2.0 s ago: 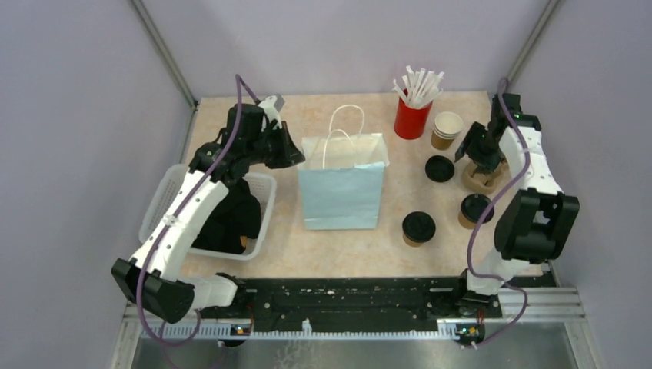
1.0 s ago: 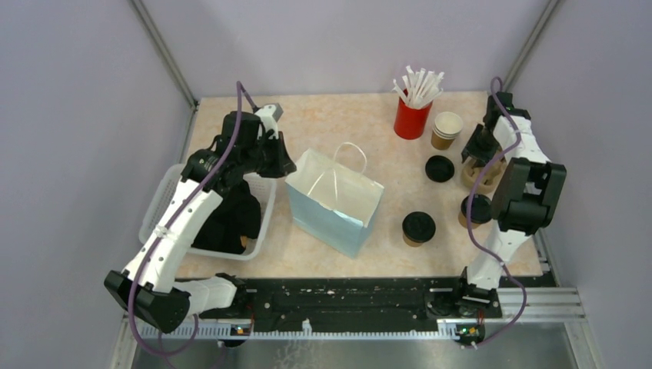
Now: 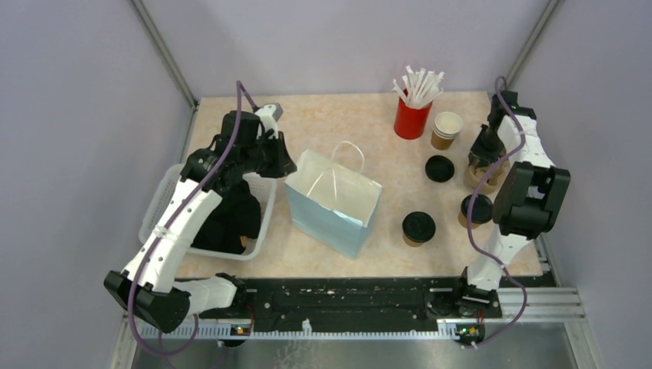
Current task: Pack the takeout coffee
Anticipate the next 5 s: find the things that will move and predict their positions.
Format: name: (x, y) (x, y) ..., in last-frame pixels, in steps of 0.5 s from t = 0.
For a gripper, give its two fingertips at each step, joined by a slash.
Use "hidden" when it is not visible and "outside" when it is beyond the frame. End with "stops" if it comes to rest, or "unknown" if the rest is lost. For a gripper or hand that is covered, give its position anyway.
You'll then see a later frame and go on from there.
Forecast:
robot's right gripper: (472, 165)/(476, 167) (476, 167)/(477, 168) (473, 166)/(479, 168) (470, 164)/(477, 167) (472, 164)/(474, 165) (479, 160)/(479, 160) (474, 154)/(487, 160) (476, 158)/(484, 163) (477, 158)/(482, 161) (478, 158)/(481, 160) (479, 153)/(483, 156)

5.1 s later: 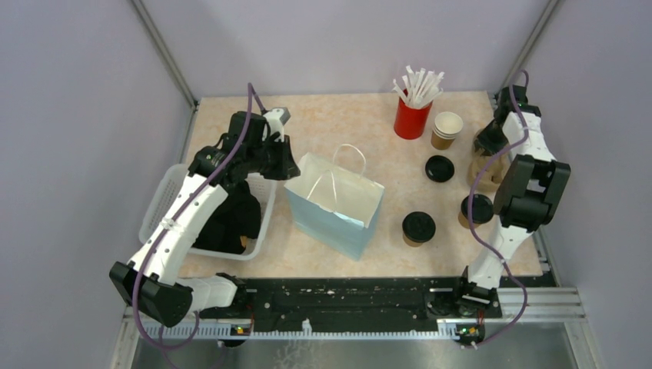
brown pulp cup carrier: (489, 159) (489, 159) (490, 157) (492, 151) (495, 143) (478, 96) (384, 76) (353, 107) (347, 113) (346, 113) (353, 117)
robot's left gripper: (297, 172)/(299, 172) (297, 172)/(299, 172) (297, 172)/(299, 172) (297, 172)/(299, 172) (296, 172)/(300, 172) (279, 165)/(306, 166) (303, 91)/(324, 89) (308, 85)/(324, 79) (309, 92)/(319, 87) (319, 97)/(319, 97) (315, 102)/(315, 102)
robot's right gripper: (478, 152)/(482, 155) (478, 154)/(482, 157) (480, 157)/(481, 158) (485, 154)/(485, 154) (490, 144)/(491, 144) (479, 111)/(480, 111) (386, 94)/(387, 93) (362, 129)/(362, 128) (359, 130)/(360, 130) (359, 130)/(360, 129) (406, 111)/(426, 110)

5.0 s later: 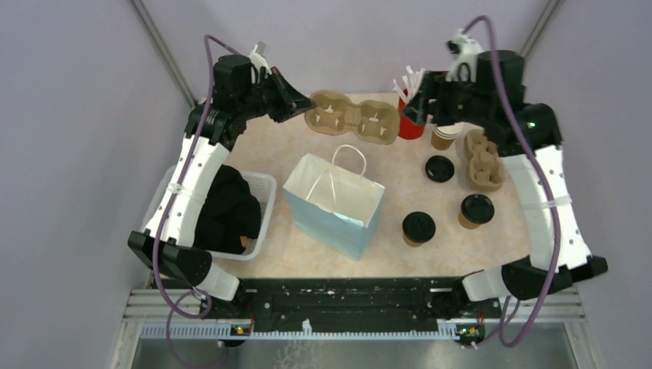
brown pulp cup carrier: (352, 117) (356, 111) (357, 114) (358, 118) (369, 126) (373, 159) (370, 174) (365, 179) (360, 185) (365, 180) (367, 176)
robot's left gripper: (315, 103)/(315, 103) (315, 98)/(315, 98) (317, 100)/(317, 100) (318, 102)/(318, 102) (282, 143)/(302, 134) (287, 164)/(302, 160) (293, 173)/(297, 172) (300, 177)/(300, 177) (303, 174)/(304, 173) (295, 179)/(306, 172) (312, 191)/(316, 186)
robot's right gripper: (400, 112)/(422, 110) (407, 122)/(411, 128) (405, 119)/(407, 124) (399, 123)/(399, 124) (412, 136)/(412, 136) (415, 164)/(415, 164) (423, 187)/(424, 188) (424, 195)/(424, 196) (400, 187)/(401, 188) (405, 185)/(405, 185) (407, 180)/(407, 181)

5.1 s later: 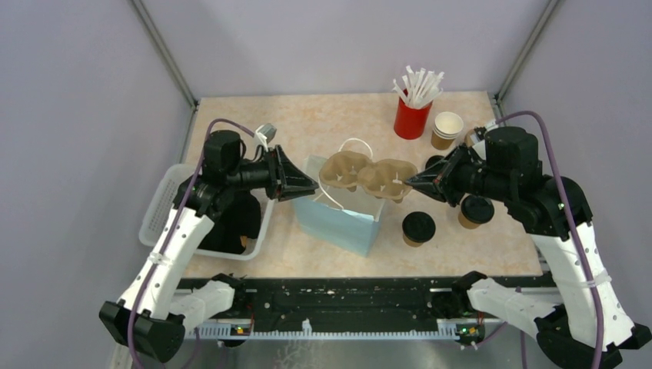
light blue paper bag: (340, 204) (340, 204) (340, 205) (332, 203) (321, 201) (321, 199) (320, 198) (322, 199) (326, 198) stops
brown pulp cup carrier: (368, 175) (368, 177) (373, 182) (358, 182) (338, 182) (329, 181) (321, 180) (316, 181) (315, 183) (320, 185) (326, 198)
robot's left gripper: (315, 189)/(318, 184) (328, 189)/(329, 188) (324, 191)/(324, 191) (333, 190)/(333, 190) (330, 189)/(330, 189) (324, 194)/(329, 192) (269, 190)/(282, 183) (279, 197)/(282, 196) (288, 196)/(289, 196) stops
robot's right gripper: (407, 181)/(407, 181) (407, 181)/(407, 181) (412, 186)/(412, 186) (387, 187)/(387, 188) (383, 170)/(384, 171) (358, 171)/(358, 171) (351, 168)/(352, 168) (336, 169)/(337, 168) (330, 172)/(331, 172) (334, 171)/(334, 171) (357, 150)/(385, 147)

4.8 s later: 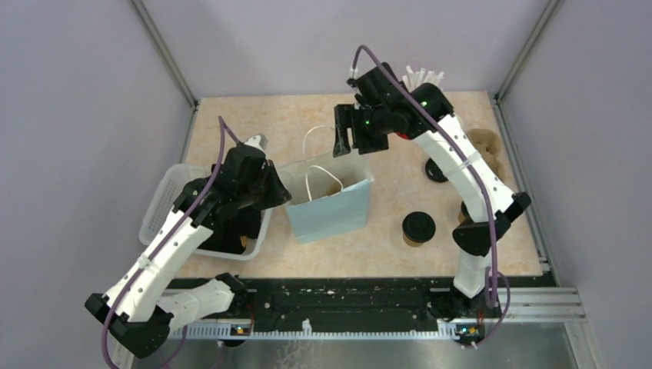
light blue paper bag: (326, 196) (327, 195) (329, 185) (337, 190) (341, 194) stops
coffee cup with black lid: (418, 228) (418, 228) (418, 228) (418, 228) (418, 228) (418, 228) (418, 228) (418, 228) (419, 228) (421, 228) (417, 212)
robot's left gripper: (288, 196)/(290, 196) (287, 199)/(292, 197) (293, 191)/(293, 191) (294, 186)/(294, 186) (302, 191)/(307, 189) (292, 180)/(308, 177) (291, 182)/(307, 180) (291, 182)/(307, 181) (292, 185)/(309, 183) stops
robot's right gripper: (336, 154)/(359, 152) (374, 169)/(404, 165) (360, 167)/(369, 166) (384, 171)/(384, 171) (364, 142)/(364, 142) (373, 160)/(400, 159) (416, 226)/(450, 226) (406, 221)/(438, 220) (407, 225)/(437, 223) (408, 226)/(436, 223) (413, 211)/(440, 209)

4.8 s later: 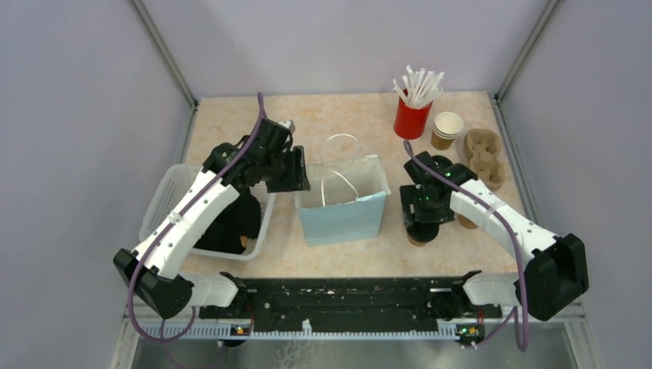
light blue paper bag: (341, 200) (340, 198) (339, 194) (338, 185) (338, 180) (339, 180) (341, 183) (342, 185) (342, 188) stops
brown pulp cup carrier: hidden hidden hidden (340, 191) (337, 175) (339, 181) (340, 185) hidden hidden hidden hidden
coffee cup with black lid: (422, 227) (410, 189) (389, 168) (366, 187) (362, 194) (359, 193) hidden hidden hidden hidden hidden
robot's left gripper: (292, 189)/(309, 187) (297, 188)/(302, 187) (302, 170)/(302, 170) (309, 151)/(309, 151) (308, 149)/(308, 149) (306, 157)/(306, 157) (307, 159)/(307, 159) (309, 158)/(309, 158) (306, 170)/(306, 170) (304, 181)/(304, 181) (303, 181)/(303, 181)
robot's right gripper: (410, 225)/(437, 222) (414, 168)/(442, 165) (393, 170)/(416, 158) (367, 190)/(389, 173) (364, 202)/(385, 180) (364, 201)/(381, 176) (353, 194)/(367, 168) (341, 199)/(352, 173) (347, 207)/(356, 181) (351, 201)/(360, 176) (348, 206)/(357, 181)

